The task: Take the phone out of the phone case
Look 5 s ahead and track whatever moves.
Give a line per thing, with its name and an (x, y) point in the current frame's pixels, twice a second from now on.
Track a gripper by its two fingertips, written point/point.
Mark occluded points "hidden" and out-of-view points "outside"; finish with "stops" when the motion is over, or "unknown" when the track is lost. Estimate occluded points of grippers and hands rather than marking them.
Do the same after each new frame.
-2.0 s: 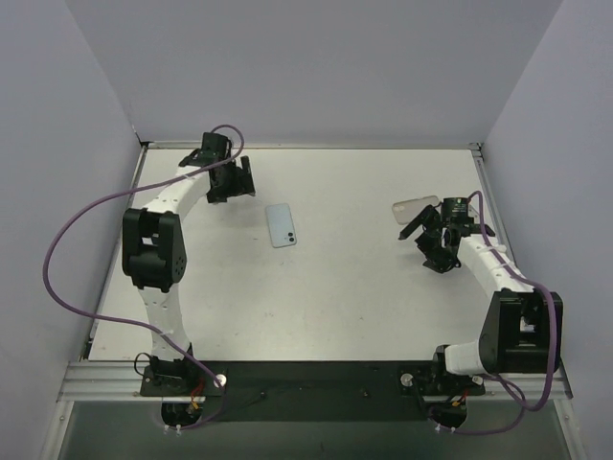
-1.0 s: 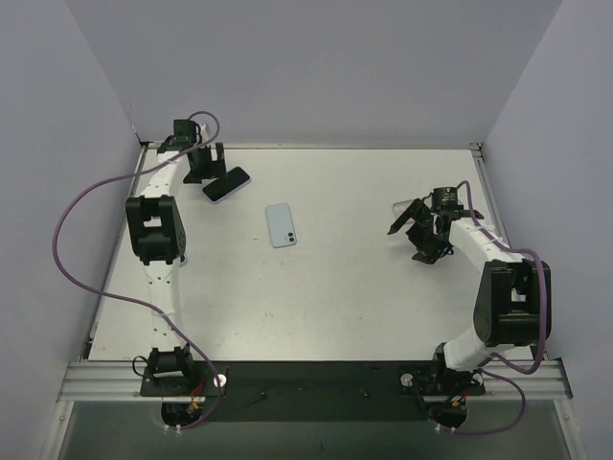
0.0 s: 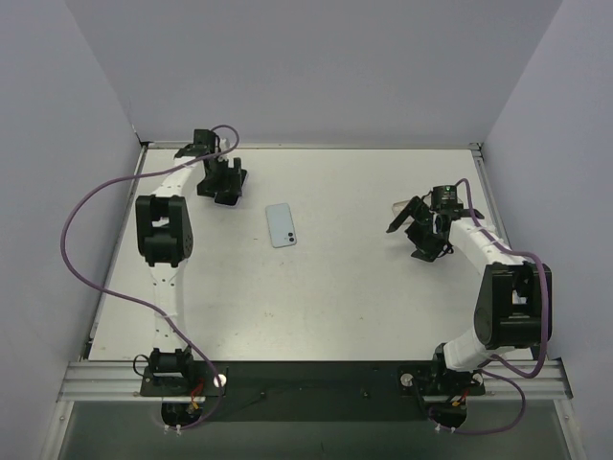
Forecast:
purple phone: (231, 187) (237, 186) (244, 200) (259, 226) (271, 242) (279, 247) (289, 236) (313, 241) (305, 238) (303, 234) (303, 233)
lavender phone case: (231, 187) (237, 186) (244, 200) (259, 226) (271, 242) (279, 247) (289, 236) (313, 241) (305, 238) (303, 234) (303, 233)
robot's left gripper: (216, 197)/(241, 195) (226, 195)/(249, 197) (231, 207)/(254, 204) (246, 234)/(268, 228) (253, 252)/(274, 247) (259, 255)/(280, 251) (264, 247)/(284, 241) (265, 233)/(281, 224) (273, 232)/(287, 220) (282, 225)/(290, 213) (284, 228)/(291, 216)
robot's right gripper: (388, 231)/(412, 254) (388, 231)/(411, 254) (386, 231)/(409, 254) (347, 227)/(369, 249) (288, 227)/(304, 250) (273, 247)/(278, 254) (280, 236)/(282, 239) (308, 242)/(310, 244) (300, 235)/(301, 237) stops

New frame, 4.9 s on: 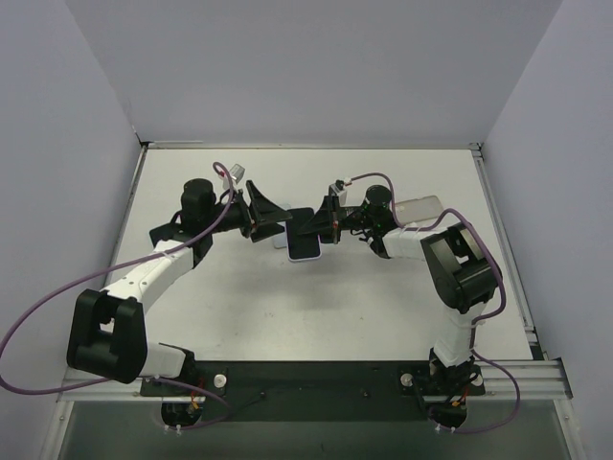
purple phone: (303, 234) (305, 226) (307, 218) (302, 217) (300, 211) (299, 212) (300, 212) (299, 211) (298, 212) (298, 211) (290, 192)
lavender phone case: (303, 234) (305, 226) (307, 218) (302, 217) (300, 211) (299, 212) (300, 212) (299, 211) (298, 212) (298, 211) (290, 192)
robot's left gripper: (284, 228)/(291, 215) (284, 244)/(291, 229) (286, 237)/(291, 223) (298, 236)/(301, 226) (300, 231)/(300, 227) (303, 227)/(303, 225) (305, 226)/(304, 224) (303, 226)/(303, 224) (303, 226)/(303, 224) (301, 227)/(301, 226) (297, 207)/(296, 207)
robot's right gripper: (297, 233)/(297, 236) (300, 228)/(300, 230) (305, 225)/(307, 226) (297, 215)/(298, 216) (295, 210)/(295, 212) (294, 212)/(294, 213) (303, 206)/(308, 210) (307, 179)/(307, 184) (306, 178)/(305, 182) (310, 176)/(309, 180) (296, 148)/(294, 152)

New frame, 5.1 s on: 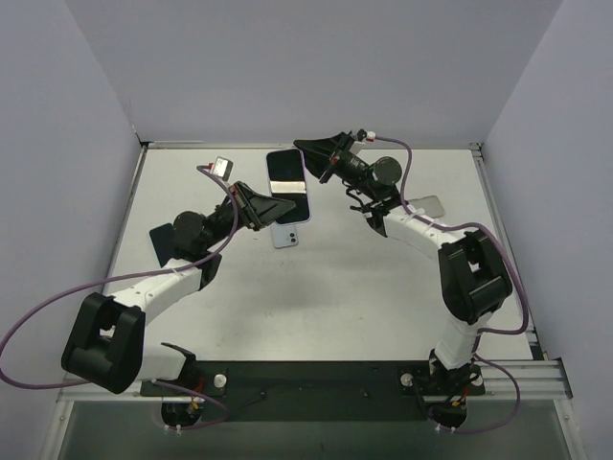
purple phone: (288, 187) (289, 186) (294, 191) (297, 196) (297, 198) (293, 197) (287, 198) (282, 199) (281, 201) (282, 220) (288, 260)
lavender phone case: (288, 187) (289, 186) (294, 191) (297, 196) (297, 198) (294, 197) (287, 198) (283, 199) (282, 201) (284, 220) (290, 260)
robot's left gripper: (296, 202)/(295, 202) (294, 200)/(293, 199) (299, 204)/(298, 203) (302, 212)/(301, 210) (302, 213)/(301, 212) (299, 209)/(299, 208) (291, 212)/(290, 210) (287, 215)/(287, 213) (285, 216)/(284, 215) (286, 217)/(285, 216) (287, 192)/(286, 183)
robot's right gripper: (293, 143)/(291, 147) (292, 142)/(290, 146) (300, 153)/(298, 157) (307, 164)/(305, 167) (305, 172)/(305, 177) (296, 171)/(293, 178) (291, 180)/(290, 186) (286, 187)/(291, 194) (283, 190)/(288, 195) (286, 191)/(287, 192) (291, 237)/(293, 238)

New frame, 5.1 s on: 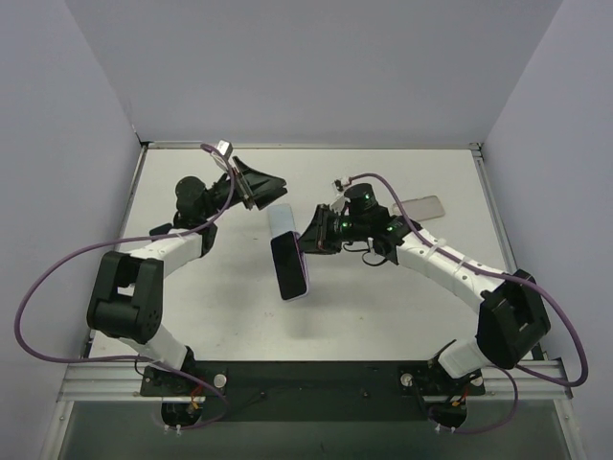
purple phone: (289, 265) (331, 278) (351, 287) (350, 290) (349, 290) (348, 290) (348, 290) (347, 291) (344, 292) (340, 293) (340, 295)
lavender phone case: (291, 265) (333, 278) (354, 287) (353, 290) stops
robot's left gripper: (286, 189)/(285, 180) (282, 195)/(286, 183) (286, 210)/(293, 197) (289, 219)/(297, 206) (300, 239)/(310, 226) (315, 253)/(329, 240) (323, 279)/(340, 265) (324, 282)/(342, 268) (324, 282)/(342, 269) (320, 285)/(338, 272) (324, 282)/(339, 271)
robot's right gripper: (294, 247)/(296, 248) (335, 261)/(338, 262) (356, 272)/(360, 272) (350, 275)/(357, 275) (348, 276)/(355, 276) (348, 277)/(354, 278) (347, 277)/(354, 277) (346, 277)/(352, 277) (342, 277)/(346, 277) (338, 281)/(346, 282) (341, 282)/(345, 282)

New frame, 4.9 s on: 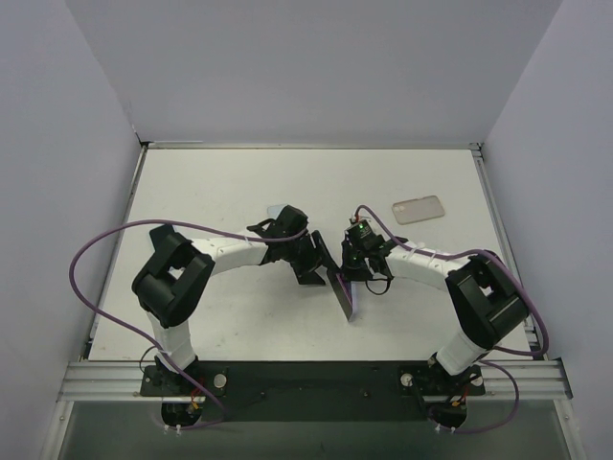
purple phone: (340, 294) (337, 298) (335, 301) (334, 303) (329, 306) (319, 309) stops
lavender phone case: (351, 292) (355, 298) (359, 303) (357, 301) (349, 296) (360, 270) (421, 246) (424, 250) stops
robot's left gripper: (324, 282)/(339, 271) (324, 279)/(334, 272) (322, 280)/(330, 275) (322, 281)/(330, 277) (315, 279)/(324, 275) (307, 280)/(315, 277) (313, 295)/(322, 295) (219, 264)/(241, 250) (174, 266)/(197, 245) (157, 268)/(182, 250) (161, 269)/(186, 253)
robot's right gripper: (341, 282)/(345, 282) (349, 284)/(353, 284) (357, 289)/(360, 289) (355, 288)/(359, 288) (340, 284)/(343, 285) (361, 239)/(364, 241) (431, 224)/(437, 235) (439, 223)/(454, 250) (417, 214)/(436, 239) (398, 223)/(417, 245) (396, 228)/(415, 250)

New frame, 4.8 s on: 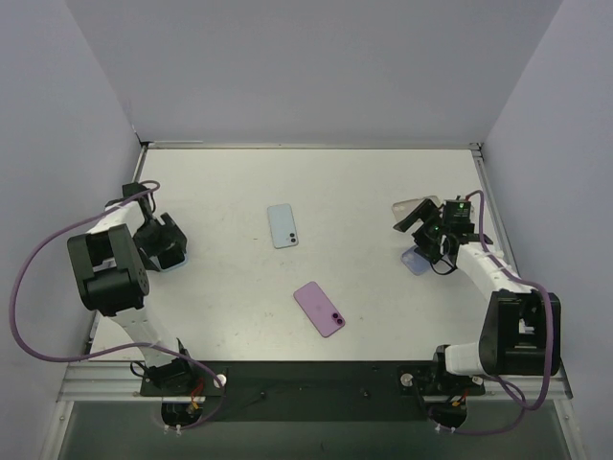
black-screen phone in light blue case: (168, 246) (183, 247) (211, 248) (242, 257) (258, 267) (261, 270) (265, 266) (294, 255) (293, 245) (286, 242) (283, 240)
robot's left gripper: (158, 270)/(183, 253) (164, 268)/(186, 253) (192, 263)/(216, 252) (227, 276)/(252, 268) (243, 288)/(266, 279) (246, 289)/(268, 279) (248, 285)/(270, 275) (263, 259)/(280, 247) (274, 258)/(282, 244) (283, 254)/(287, 242) (288, 247)/(288, 245)
robot's right gripper: (397, 227)/(416, 249) (396, 228)/(414, 250) (394, 227)/(413, 248) (364, 228)/(385, 245) (301, 247)/(319, 262) (269, 251)/(278, 260) (272, 254)/(274, 256) (301, 242)/(303, 244) (300, 233)/(301, 235) (292, 227)/(292, 229) (290, 227)/(291, 230)

